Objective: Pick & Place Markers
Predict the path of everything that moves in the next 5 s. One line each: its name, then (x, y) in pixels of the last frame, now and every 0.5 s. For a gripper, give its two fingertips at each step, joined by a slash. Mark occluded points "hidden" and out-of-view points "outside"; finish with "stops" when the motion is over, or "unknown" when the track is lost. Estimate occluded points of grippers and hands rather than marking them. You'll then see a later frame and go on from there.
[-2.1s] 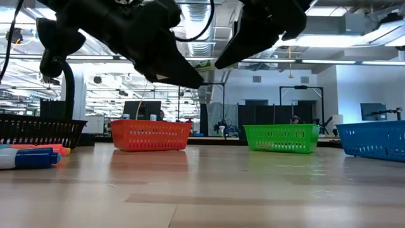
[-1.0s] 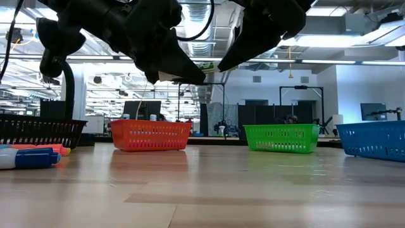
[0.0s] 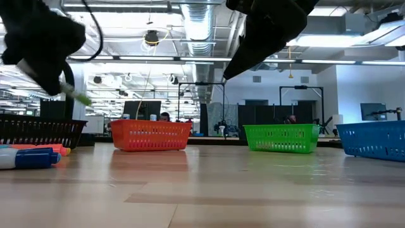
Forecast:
lime green Expo marker: (54, 82) (16, 115) hidden hidden hidden hidden hidden hidden hidden hidden hidden
dark blue Expo marker: (18, 158) (18, 158) (18, 158) (18, 158) (18, 158) (19, 158) (23, 157) (38, 147) (93, 100) (137, 63) (137, 63)
white marker with turquoise cap: (22, 158) (22, 158) (22, 158) (22, 158) (22, 158) (23, 158) (27, 158) (30, 157) (34, 157) stops
robot's left gripper: (56, 94)/(59, 92) (29, 127)/(33, 127) (28, 127)/(33, 127) (44, 119)/(51, 117) (102, 60)/(100, 46) (14, 116)/outside outside (40, 139)/(33, 137) (145, 65)/(143, 62) (154, 61)/(152, 58) (154, 61)/(152, 58)
robot's right gripper: (227, 76)/(225, 78) (225, 74)/(224, 77) (223, 72)/(222, 75) (221, 68)/(219, 71) (216, 67)/(215, 70) (217, 62)/(217, 70) (218, 62)/(217, 71) (217, 62)/(217, 70) (187, 55)/(188, 65) (157, 41)/(162, 54) (160, 49)/(162, 53)

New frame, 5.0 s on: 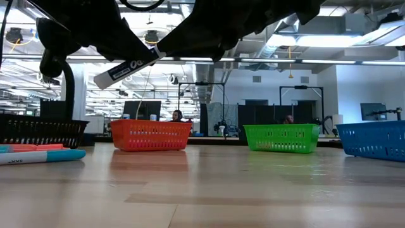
dark blue Expo marker: (137, 63) (136, 65) (61, 95) hidden hidden hidden hidden hidden hidden hidden hidden
robot's left gripper: (154, 61)/(152, 58) (153, 65)/(152, 62) (82, 100)/(82, 98) (38, 117)/(40, 118) (64, 110)/(66, 106) (125, 44)/(122, 34) (120, 59)/(118, 50) (115, 74)/(114, 65) (116, 73)/(115, 64) (118, 70)/(118, 61) (138, 53)/(137, 46)
robot's right gripper: (160, 49)/(162, 53) (165, 59)/(168, 66) (177, 80)/(181, 89) (181, 86)/(188, 97) (182, 87)/(189, 98) (224, 45)/(203, 77) outside outside outside (357, 156)/(338, 152) (213, 86)/(212, 84)

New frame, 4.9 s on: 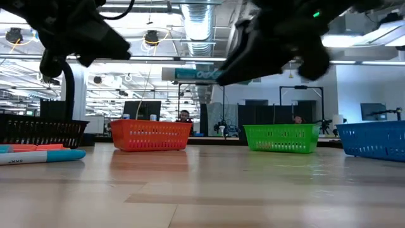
teal Expo marker: (206, 75) (203, 88) (196, 85) (189, 73) (186, 67) (182, 68) (160, 73) (97, 87) (52, 94) (37, 88) (27, 83)
black plastic basket: (38, 132) (38, 132) (38, 132) (38, 132) (38, 132) (38, 132) (38, 132) (37, 132) (30, 132) (23, 132) (23, 132)
robot's left gripper: (130, 57)/(128, 49) (163, 77)/(163, 71) (183, 72)/(180, 70) (183, 73)/(180, 71) (182, 72)/(180, 70) (181, 71)/(180, 69) (165, 91)/(165, 90) (108, 74)/(107, 72) (39, 109)/(37, 106) (33, 77)/(31, 74) (22, 88)/(21, 87)
robot's right gripper: (219, 81)/(217, 79) (210, 97)/(210, 96) (206, 95)/(207, 94) (191, 75)/(192, 75) (190, 72)/(191, 73) (191, 76)/(194, 78) (199, 88)/(202, 89) (202, 92)/(205, 94) stops

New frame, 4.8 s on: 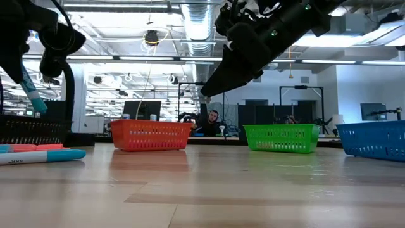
teal highlighter: (3, 149) (3, 149) (3, 149) (3, 149) (3, 149) (3, 149) (3, 149) (20, 94) (118, 62) (149, 106) hidden
black plastic basket: (23, 132) (23, 132) (23, 132) (35, 132) (48, 132) stops
robot's left gripper: (20, 82)/(19, 80) (26, 100)/(25, 103) (30, 119)/(27, 124) (63, 125)/(58, 126) (62, 98)/(57, 93) outside outside outside (102, 55)/(101, 50) (139, 121)/(142, 121) (141, 117)/(145, 116)
robot's right gripper: (202, 94)/(206, 95) (202, 93)/(206, 95) (202, 93)/(206, 95) (202, 93)/(206, 95) (202, 92)/(205, 94) (202, 93)/(206, 95) (197, 92)/(202, 94) (203, 99)/(209, 101) (203, 98)/(208, 101) (206, 102)/(211, 104) (212, 108)/(216, 109)

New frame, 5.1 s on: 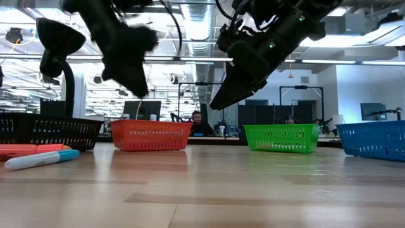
orange highlighter: (27, 151) (27, 151) (27, 151) (28, 150) (29, 150) (45, 138) (85, 109) (132, 110) hidden hidden hidden
white marker with turquoise cap: (42, 159) (42, 159) (42, 159) (42, 159) (43, 159) (47, 158) (53, 158) stops
white marker with yellow cap: (33, 150) (33, 150) (33, 150) (33, 150) (38, 151) (45, 152) stops
robot's left gripper: (143, 103)/(146, 100) (62, 54)/(60, 40) outside outside (2, 151)/outside (2, 156)/outside (39, 142)/(36, 142) (142, 109)/(144, 109) (153, 113)/(156, 113) (167, 103)/(171, 102) (169, 102)/(172, 101)

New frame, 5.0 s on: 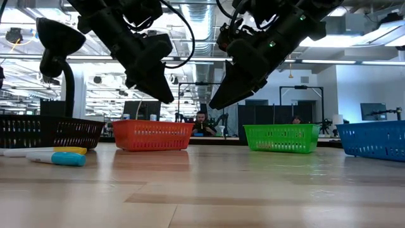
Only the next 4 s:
thin marker with pink cap: (2, 152) (2, 152) (2, 152) (2, 152) (2, 152) (2, 152) (2, 152) (5, 144) (97, 65)
robot's left gripper: (169, 102)/(172, 101) (170, 101)/(174, 100) (173, 99)/(176, 98) (173, 98)/(177, 97) (150, 32)/(147, 18) outside outside outside (52, 68)/(51, 64)
robot's right gripper: (211, 107)/(216, 108) (211, 107)/(216, 108) (211, 107)/(216, 108) (211, 107)/(216, 108) (209, 105)/(214, 107) (196, 89)/(202, 94) (190, 80)/(197, 87) (186, 73)/(193, 79) outside

